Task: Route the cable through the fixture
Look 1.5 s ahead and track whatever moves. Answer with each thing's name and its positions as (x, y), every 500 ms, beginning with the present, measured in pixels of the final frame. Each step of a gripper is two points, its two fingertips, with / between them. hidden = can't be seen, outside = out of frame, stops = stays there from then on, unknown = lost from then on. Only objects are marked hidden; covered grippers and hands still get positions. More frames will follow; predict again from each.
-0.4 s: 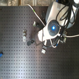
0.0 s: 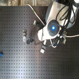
white cable: (50, 36) (49, 35) (47, 35) (47, 35)
robot's right gripper: (48, 34)/(48, 34) (47, 34)/(48, 34) (45, 34)/(46, 34) (44, 33)/(45, 33)

